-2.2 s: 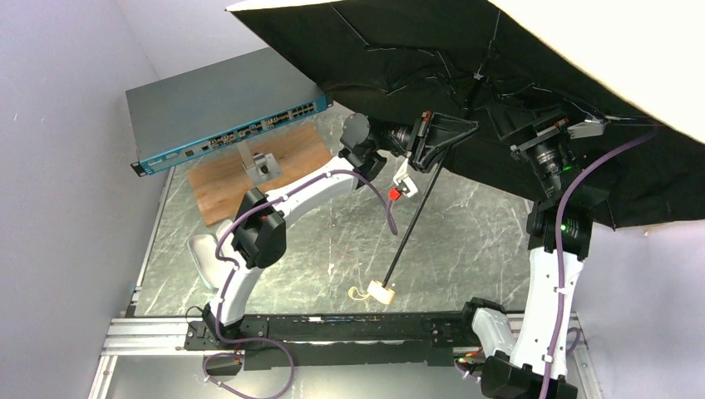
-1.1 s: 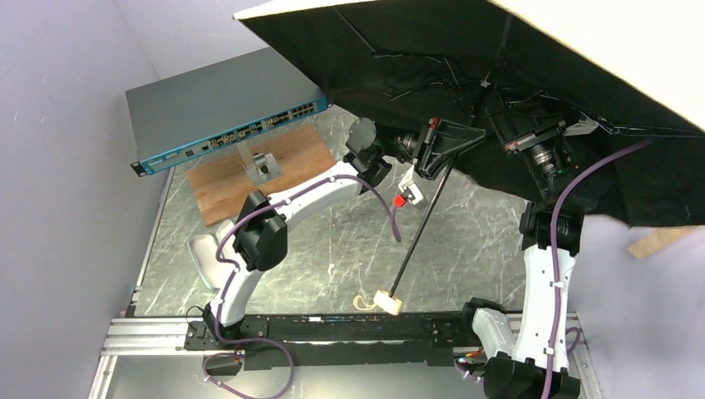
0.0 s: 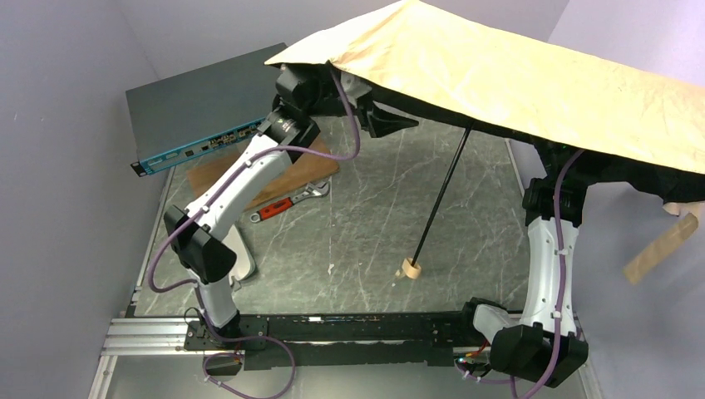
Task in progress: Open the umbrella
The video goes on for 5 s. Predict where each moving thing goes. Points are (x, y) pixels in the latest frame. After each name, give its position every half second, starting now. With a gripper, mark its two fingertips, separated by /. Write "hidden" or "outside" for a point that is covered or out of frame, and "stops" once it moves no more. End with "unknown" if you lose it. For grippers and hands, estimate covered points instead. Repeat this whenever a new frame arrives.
beige umbrella with black lining: (496, 110) (494, 109) (491, 113) (487, 120) (485, 123) (486, 121) (483, 125) (479, 126) (452, 86) (435, 56) (433, 56)
robot's left gripper: (420, 95)/(420, 123) (455, 128)/(460, 139) (449, 134)/(452, 145) (448, 144)/(451, 157) (414, 144)/(413, 171) (445, 136)/(439, 144) (460, 142)/(457, 145) (464, 138)/(464, 139) (441, 85)/(440, 86) (427, 65)/(427, 66) (427, 47)/(427, 48)
robot's right gripper: (498, 80)/(498, 80) (496, 79)/(496, 79) (486, 87)/(486, 87) (477, 95)/(477, 95) (474, 99)/(474, 99) (471, 102)/(471, 102) (466, 106)/(466, 106) (464, 106)/(464, 108) (435, 158)/(448, 156) (425, 179)/(437, 173) (415, 193)/(415, 193)

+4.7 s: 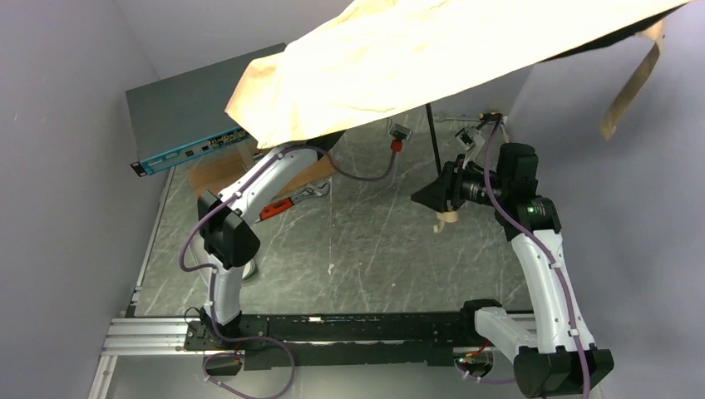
beige umbrella with black lining: (435, 55) (431, 56) (426, 57) (418, 58) (412, 61) (406, 63) (397, 71) (390, 81) (426, 46) (460, 15) (485, 25)
robot's left gripper: (427, 49)/(427, 49) (427, 46)/(426, 47) (420, 36)/(419, 38) (409, 26)/(407, 29) (399, 18)/(397, 21) (389, 12)/(388, 14) (369, 10)/(368, 11) (365, 7)/(364, 8) (363, 26)/(364, 36) (351, 67)/(355, 84) (313, 73)/(334, 108)
robot's right gripper: (413, 194)/(421, 189) (414, 195)/(415, 195) (417, 198)/(417, 197) (415, 191)/(415, 190) (412, 184)/(412, 183) (408, 180)/(409, 179) (399, 180)/(399, 179) (392, 181)/(393, 180) (395, 172)/(396, 171) (409, 148)/(409, 148) (422, 147)/(422, 146)

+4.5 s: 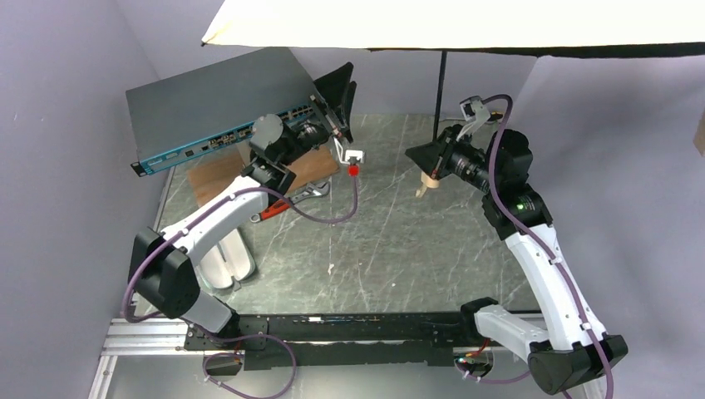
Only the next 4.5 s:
beige umbrella with black lining: (459, 14) (484, 25) (508, 35) (522, 49) (502, 69) (480, 91) (457, 144) (446, 169) stops
robot's left gripper: (351, 66)/(355, 83) (314, 72)/(334, 107) (321, 169)/(327, 207) (323, 165)/(331, 204) (320, 160)/(331, 198) (317, 158)/(329, 196) (312, 169)/(323, 206) (295, 172)/(313, 203) (255, 160)/(282, 186) (226, 224)/(249, 249)
robot's right gripper: (408, 149)/(409, 148) (422, 147)/(423, 146) (416, 134)/(416, 134) (440, 160)/(441, 160) (422, 178)/(423, 178) (401, 176)/(413, 180) (401, 192)/(424, 192) (398, 224)/(422, 221) (401, 227)/(424, 207) (425, 260)/(443, 233)

